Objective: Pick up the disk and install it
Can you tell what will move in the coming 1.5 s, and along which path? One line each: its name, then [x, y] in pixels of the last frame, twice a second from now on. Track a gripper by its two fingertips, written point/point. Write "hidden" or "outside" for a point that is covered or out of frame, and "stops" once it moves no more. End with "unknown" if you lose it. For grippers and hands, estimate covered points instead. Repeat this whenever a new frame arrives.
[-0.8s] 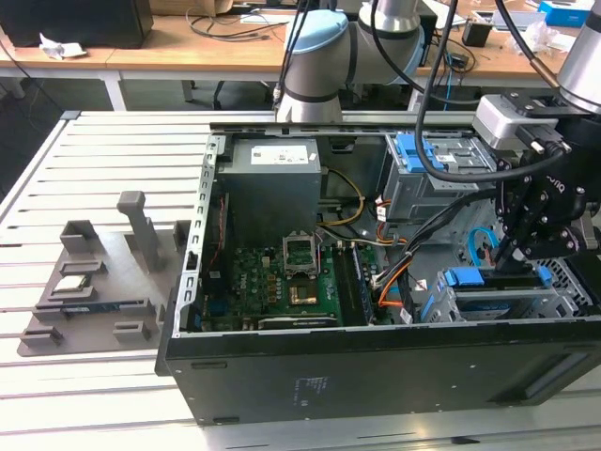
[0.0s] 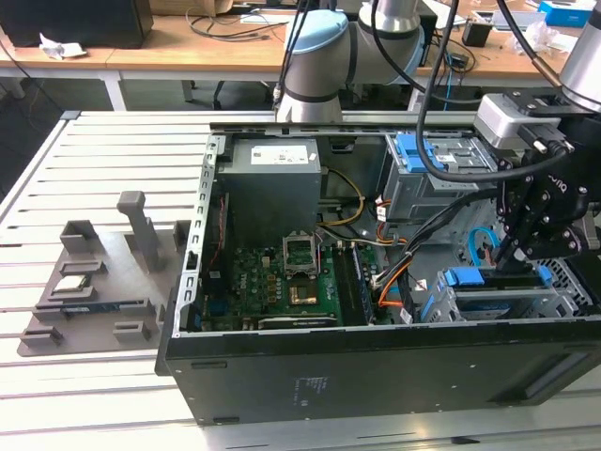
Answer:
gripper: [502, 261]/[505, 265] [500, 264]/[503, 270] [502, 257]/[508, 267] [518, 238]/[519, 238]

